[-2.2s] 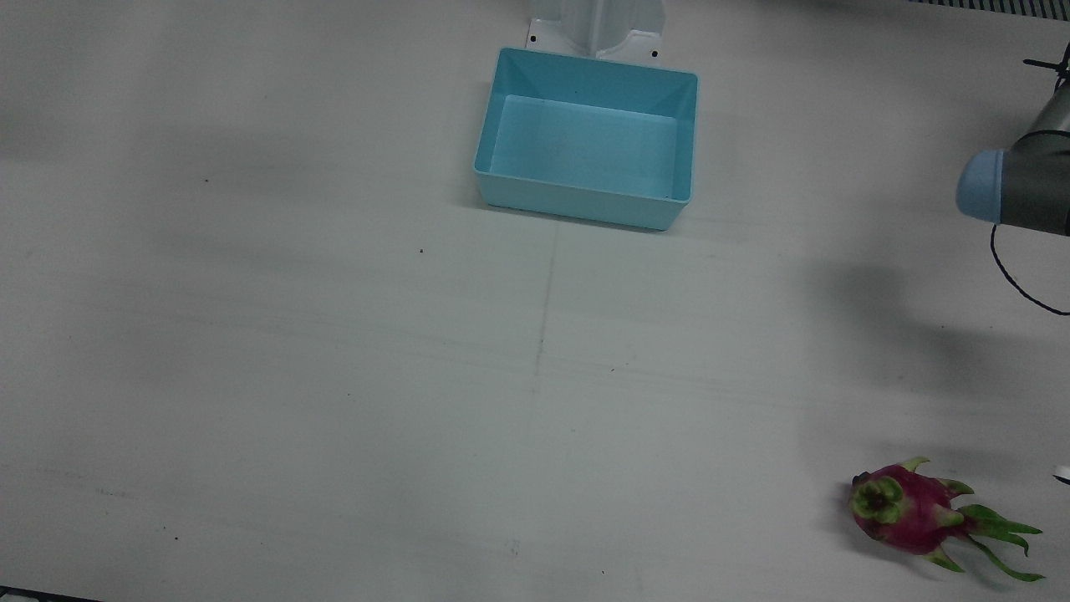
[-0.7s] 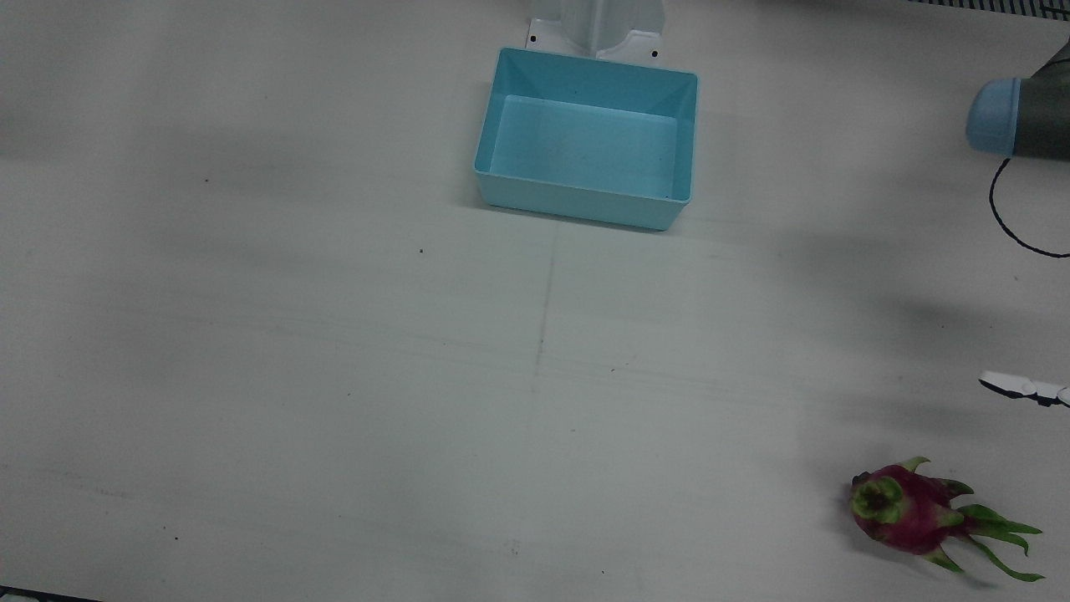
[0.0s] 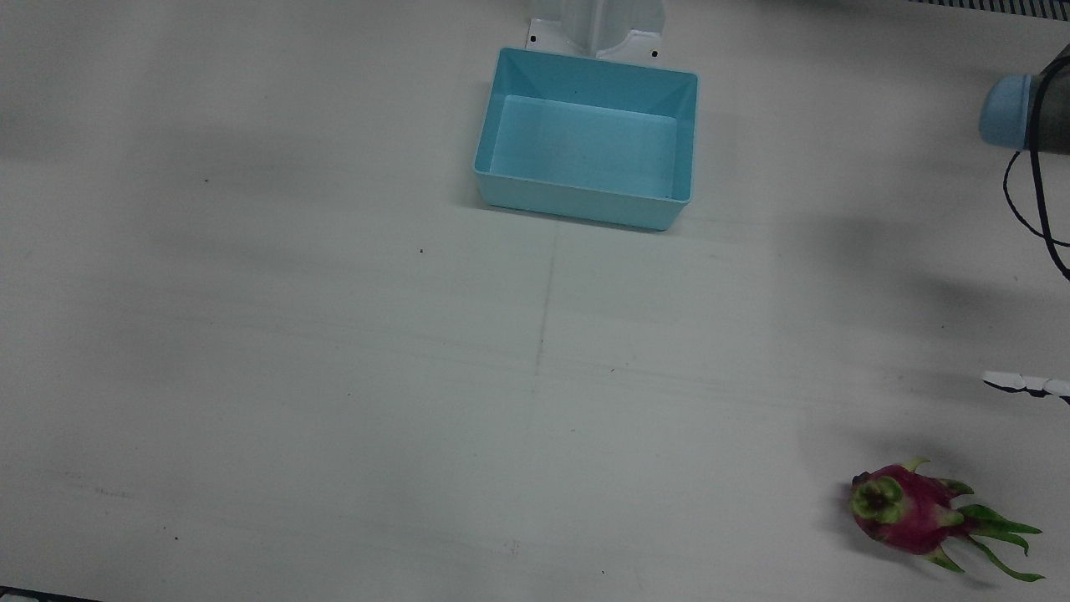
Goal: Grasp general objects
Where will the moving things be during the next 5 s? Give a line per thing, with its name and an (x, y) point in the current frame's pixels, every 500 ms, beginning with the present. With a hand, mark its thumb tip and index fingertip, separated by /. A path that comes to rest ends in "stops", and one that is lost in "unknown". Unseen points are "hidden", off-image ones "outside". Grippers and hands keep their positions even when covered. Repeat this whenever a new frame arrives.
white five-fingered robot hand: (985, 378)/(1068, 532) (920, 396)/(961, 561) (891, 413)/(913, 581) (893, 427)/(921, 590) (896, 442)/(928, 600) (894, 442)/(927, 598) (892, 438)/(924, 593) (888, 434)/(920, 586) (878, 432)/(913, 570) (867, 429)/(905, 553) (861, 431)/(904, 543)

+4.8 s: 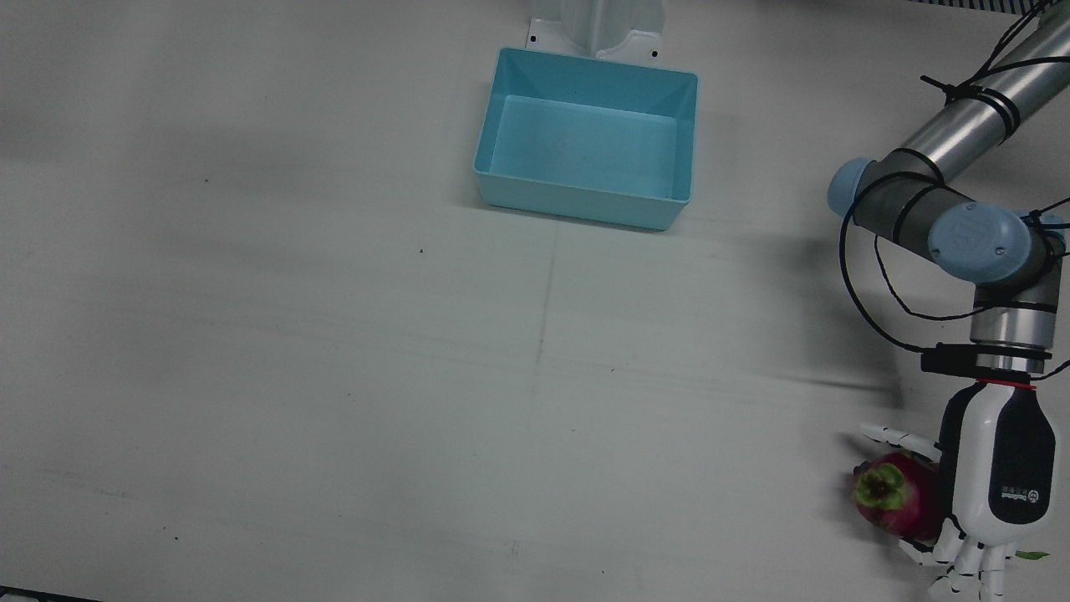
pink dragon fruit: (911, 498) (913, 496) (914, 495) (913, 493) (912, 492) (907, 471) (896, 435) (851, 391) (794, 302) (742, 211) (697, 127)
white five-fingered robot hand: (861, 428)/(901, 543) (861, 434)/(907, 542) (860, 438)/(911, 539) (856, 436)/(909, 535) (853, 434)/(907, 532) (845, 404)/(905, 515) (834, 355)/(894, 484) (815, 300)/(800, 420) (794, 218)/(738, 317) (770, 137)/(686, 220) (741, 65)/(645, 138)

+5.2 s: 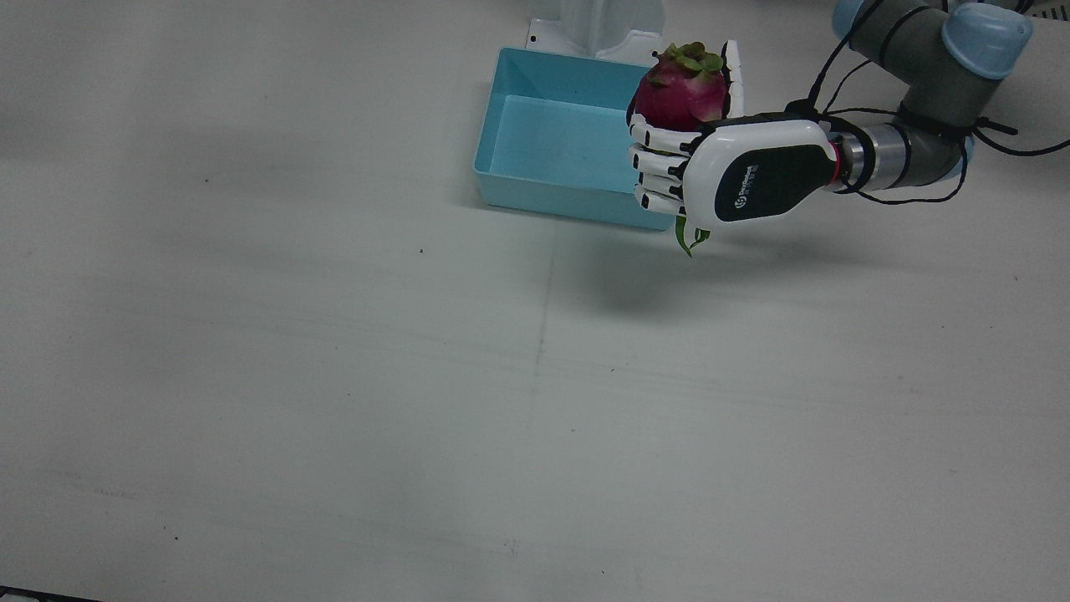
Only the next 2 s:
pink dragon fruit: (684, 102) (642, 110) (601, 118) (563, 126) (578, 139)
white five-fingered robot hand: (732, 43)/(632, 114) (718, 40)/(621, 96) (704, 37)/(610, 78) (691, 34)/(601, 63) (694, 50)/(610, 77)

